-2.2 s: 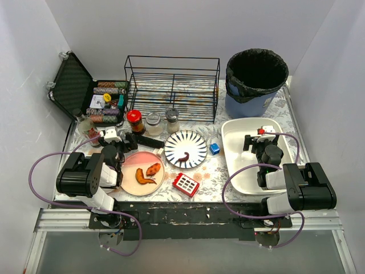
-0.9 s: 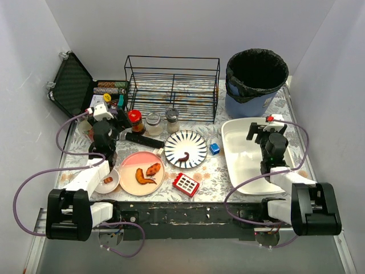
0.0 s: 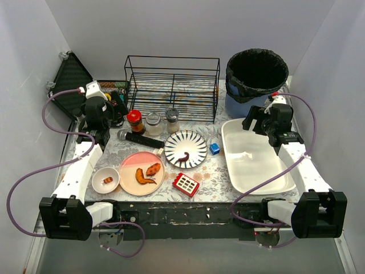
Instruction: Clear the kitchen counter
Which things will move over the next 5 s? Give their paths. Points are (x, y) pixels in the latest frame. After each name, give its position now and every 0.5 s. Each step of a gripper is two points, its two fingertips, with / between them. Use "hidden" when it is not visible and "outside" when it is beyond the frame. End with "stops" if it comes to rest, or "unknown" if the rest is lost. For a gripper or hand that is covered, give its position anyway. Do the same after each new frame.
glass shaker with dark lid: (172, 120) (172, 120) (172, 120) (172, 120) (172, 120) (172, 120) (172, 120) (172, 120) (172, 120) (174, 119) (182, 101)
robot's left gripper: (103, 111)/(123, 103) (118, 117)/(138, 110) (120, 119)/(139, 111) (122, 121)/(141, 113) (125, 121)/(144, 114) (127, 122)/(146, 115) (126, 122)/(145, 115) (120, 124)/(138, 116) stops
robot's right gripper: (244, 122)/(261, 126) (220, 123)/(237, 126) (207, 128)/(220, 131) (198, 150)/(209, 153) (201, 153)/(210, 157) (200, 154)/(208, 158) (181, 121)/(198, 123) (166, 112)/(182, 110) (165, 114)/(181, 112) (167, 115)/(179, 113) (170, 94)/(184, 91)

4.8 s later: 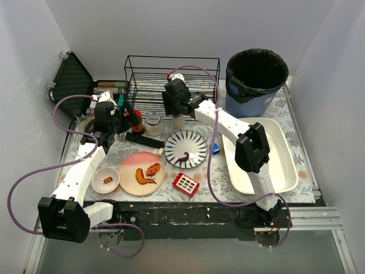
glass shaker with dark lid: (177, 116) (188, 84) (210, 74) (207, 81) (208, 85) stops
red-lidded sauce jar: (136, 122) (136, 122) (136, 122) (136, 122) (136, 122) (136, 122) (136, 122) (136, 122) (136, 122) (136, 122) (132, 100)
robot's left gripper: (120, 125)/(138, 117) (121, 125)/(139, 117) (121, 124)/(139, 116) (121, 126)/(139, 118) (122, 126)/(140, 118) (124, 123)/(142, 116) (122, 120)/(140, 113) (128, 118)/(141, 113) (127, 119)/(143, 114) (127, 120)/(141, 117) (122, 99)/(138, 96)
robot's right gripper: (169, 110)/(182, 107) (182, 75)/(196, 74) (204, 65)/(218, 67) (201, 72)/(215, 73) (199, 73)/(215, 72) (203, 69)/(222, 69) (219, 83)/(239, 82) (222, 101)/(242, 100) (223, 103)/(242, 102) stops

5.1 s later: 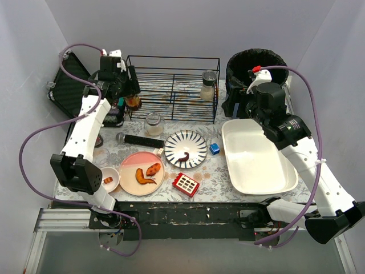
red-lidded sauce jar: (131, 96) (156, 84) (182, 82) (190, 85) (186, 82) stops
robot's left gripper: (122, 92)/(138, 88) (150, 73)/(165, 71) (175, 75)/(189, 74) (182, 76)/(196, 77) (178, 75)/(192, 76) (177, 73)/(197, 74) (153, 90)/(175, 90) (142, 122)/(163, 120) (141, 121)/(160, 117) (145, 120)/(161, 117) (145, 119)/(160, 118)
robot's right gripper: (223, 104)/(241, 103) (223, 108)/(241, 107) (226, 113)/(245, 113) (227, 116)/(245, 115) (227, 117)/(245, 116) (226, 118)/(245, 117) (226, 118)/(244, 118) (225, 118)/(243, 117) (225, 121)/(243, 120) stops

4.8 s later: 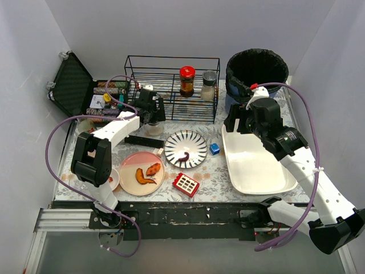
round clear glass jar: (154, 124) (154, 124) (154, 108) (157, 81) (163, 86) (164, 85) stops
robot's left gripper: (144, 119)/(161, 117) (146, 119)/(159, 118) (145, 107)/(160, 106) (147, 75)/(163, 74) (156, 80)/(170, 79) (156, 78)/(170, 78) (154, 79)/(173, 79) (148, 76)/(169, 74) (104, 86)/(126, 78) (59, 109)/(78, 92) (67, 117)/(85, 102)
robot's right gripper: (225, 121)/(243, 120) (225, 121)/(243, 120) (225, 121)/(243, 120) (224, 121)/(242, 120) (225, 121)/(243, 121) (224, 123)/(242, 123) (223, 124)/(241, 123) (223, 124)/(240, 123) (221, 127)/(238, 126) (219, 127)/(236, 125) (219, 130)/(236, 128)

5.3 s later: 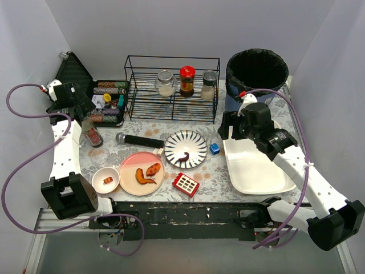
tall bottle with red label: (88, 129) (88, 129) (88, 129) (95, 115) (105, 99) (121, 84) (129, 74) (133, 73) (138, 73) (142, 73) (144, 73)
robot's left gripper: (70, 121)/(87, 107) (75, 125)/(86, 117) (78, 122)/(83, 119) (78, 107)/(83, 103) (94, 91)/(100, 89) (105, 66)/(110, 63) (117, 63)/(123, 61) (117, 59)/(122, 57) (127, 60)/(133, 58) (130, 60)/(136, 59) (125, 60)/(144, 59)

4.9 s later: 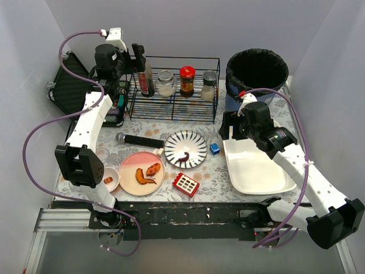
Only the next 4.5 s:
clear drinking glass: (99, 155) (99, 155) (99, 155) (99, 155) (99, 155) (99, 155) (99, 155) (100, 154) (103, 149) (105, 133)
robot's left gripper: (125, 60)/(144, 58) (120, 68)/(141, 64) (105, 99)/(126, 88) (104, 148)/(123, 135) (106, 157)/(124, 145) (99, 151)/(114, 140) (105, 152)/(115, 145) (110, 150)/(111, 150) (112, 146)/(113, 146) (112, 128)/(113, 127)
robot's right gripper: (220, 131)/(237, 129) (220, 131)/(236, 129) (211, 134)/(226, 131) (203, 135)/(217, 131) stops

